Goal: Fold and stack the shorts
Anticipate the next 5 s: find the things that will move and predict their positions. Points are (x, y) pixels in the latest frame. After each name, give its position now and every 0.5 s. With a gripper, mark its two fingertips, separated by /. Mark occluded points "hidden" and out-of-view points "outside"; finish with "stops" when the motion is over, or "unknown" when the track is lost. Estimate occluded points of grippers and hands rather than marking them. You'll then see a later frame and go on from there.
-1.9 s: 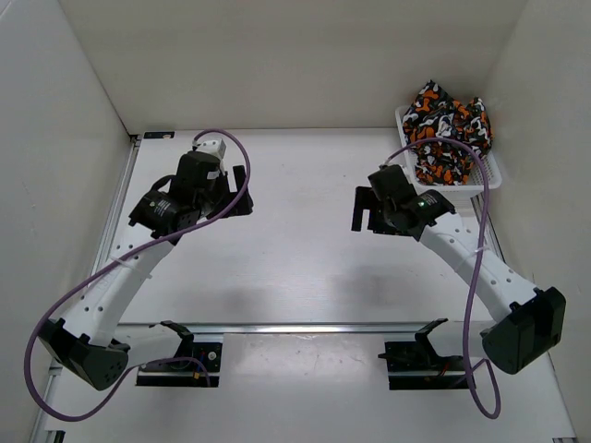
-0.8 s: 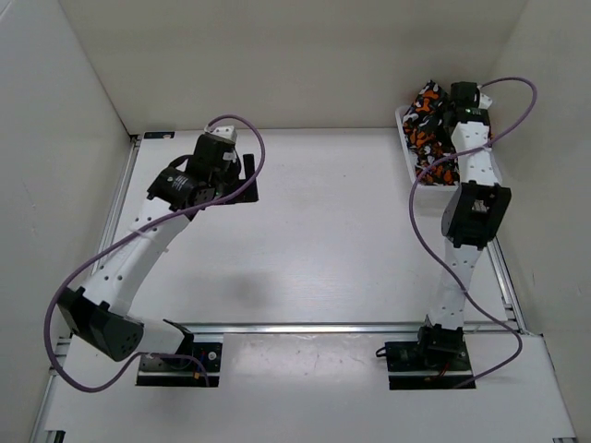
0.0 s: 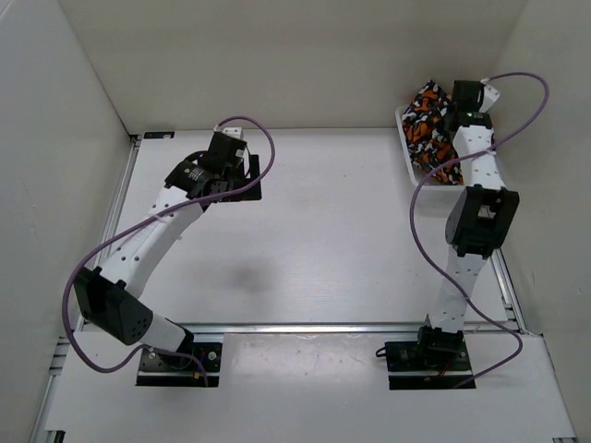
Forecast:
orange camouflage shorts: (442, 132) (421, 113) (333, 236) (330, 242) (330, 242) (324, 234) (305, 201) (277, 206) stops
robot's left gripper: (222, 194)/(255, 192) (182, 188)/(216, 179) (201, 206)/(232, 198) (238, 250)/(266, 244) (263, 219)/(276, 216) (265, 209)/(265, 209) (185, 135)/(185, 135) (216, 207)/(241, 195) (179, 243)/(199, 222) (176, 235)/(190, 219) (184, 229)/(184, 229)
robot's right gripper: (446, 132)/(446, 132) (416, 55)/(416, 55) (341, 204)/(365, 206) (311, 253)/(339, 251) (345, 291)/(369, 306) (341, 277)/(341, 277) (340, 129)/(340, 129) (352, 148)/(374, 160) (322, 261)/(346, 269) (280, 278)/(299, 288) (304, 278)/(304, 278)

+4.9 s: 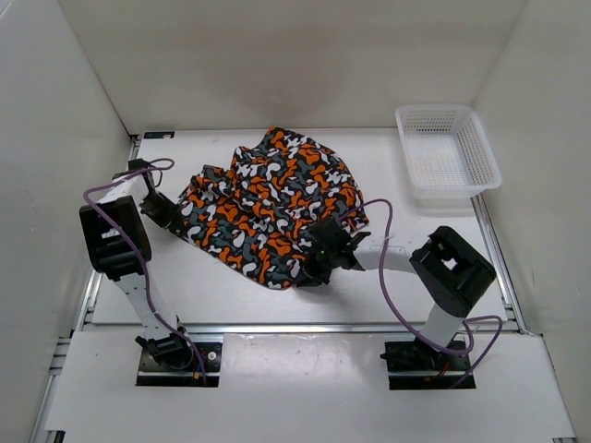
orange camouflage shorts: (274, 209) (284, 207) (290, 205) (292, 199) (300, 200) (311, 210) (314, 213) (315, 213) (316, 212) (310, 200) (298, 176)
robot's left gripper: (184, 229)/(184, 229) (186, 246)/(189, 243) (184, 267)/(203, 247) (199, 253)/(199, 253) (197, 236)/(197, 236) (205, 266)/(226, 248) (221, 284)/(244, 267) (237, 264)/(237, 264) (239, 255)/(239, 255) (232, 232)/(232, 232) (161, 132)/(161, 132)
robot's right gripper: (294, 281)/(297, 283) (358, 274)/(359, 274) (351, 269)/(366, 285) (336, 266)/(344, 276) (375, 247)/(375, 247) (376, 264)/(395, 282) (381, 261)/(398, 281) (382, 261)/(399, 281) (376, 269)/(387, 283) (384, 237)/(384, 237) (416, 146)/(416, 146)

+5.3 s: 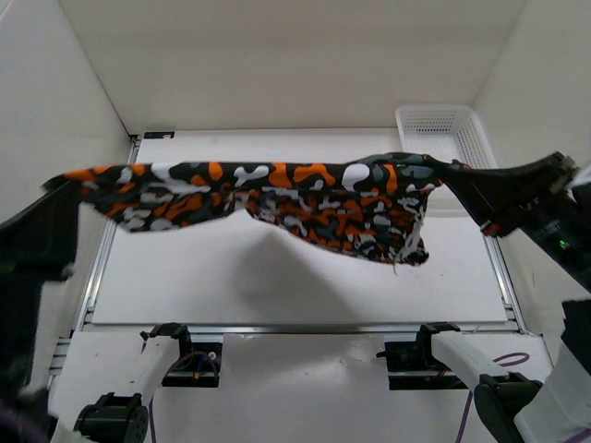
orange camouflage shorts: (277, 202) (259, 259) (287, 250) (289, 245) (290, 241) (297, 257) (298, 262) (298, 269) (299, 270) (299, 268) (299, 256)
robot's left gripper: (70, 172)/(70, 172) (104, 125)/(104, 125) (196, 135)/(196, 135) (199, 129)/(199, 129) (208, 183)/(208, 183) (228, 273)/(228, 273) (225, 251)/(225, 251) (231, 308)/(233, 307) (216, 295)/(241, 279) (227, 287)/(239, 279) (235, 241)/(235, 241)
robot's right gripper: (444, 165)/(444, 165) (423, 159)/(423, 159) (371, 169)/(371, 169) (354, 150)/(354, 150) (368, 168)/(368, 168) (391, 242)/(391, 242) (392, 235)/(392, 235) (391, 261)/(395, 263) (384, 241)/(411, 256) (380, 252)/(401, 269) (377, 248)/(395, 264)

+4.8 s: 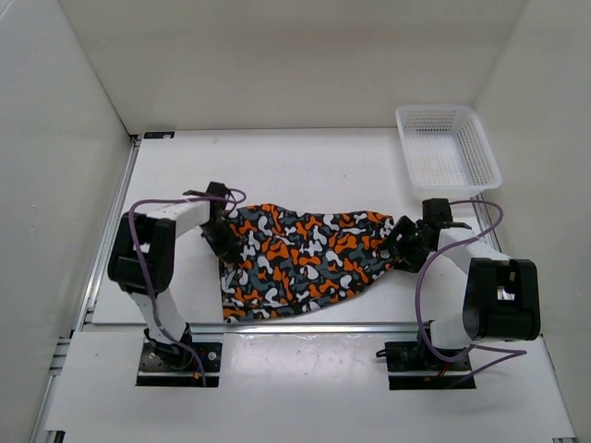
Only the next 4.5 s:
orange camouflage shorts: (299, 260) (298, 251) (299, 247) (304, 248) (291, 243) (277, 246) (272, 248) (271, 247) (271, 244) (271, 239)
robot's left gripper: (238, 263)/(238, 263) (229, 236)/(229, 236) (223, 250)/(223, 250) (204, 252)/(204, 252) (231, 256)/(231, 256) (232, 256)/(232, 256) (211, 249)/(216, 245) (230, 230)/(230, 230) (236, 226)/(236, 226) (211, 176)/(227, 171)
robot's right gripper: (378, 250)/(395, 266) (385, 256)/(391, 261) (387, 251)/(387, 251) (394, 250)/(395, 250) (365, 210)/(366, 210) (268, 224)/(269, 223) (251, 241)/(280, 229) (319, 240)/(319, 240) (303, 248)/(303, 248) (327, 195)/(360, 201)

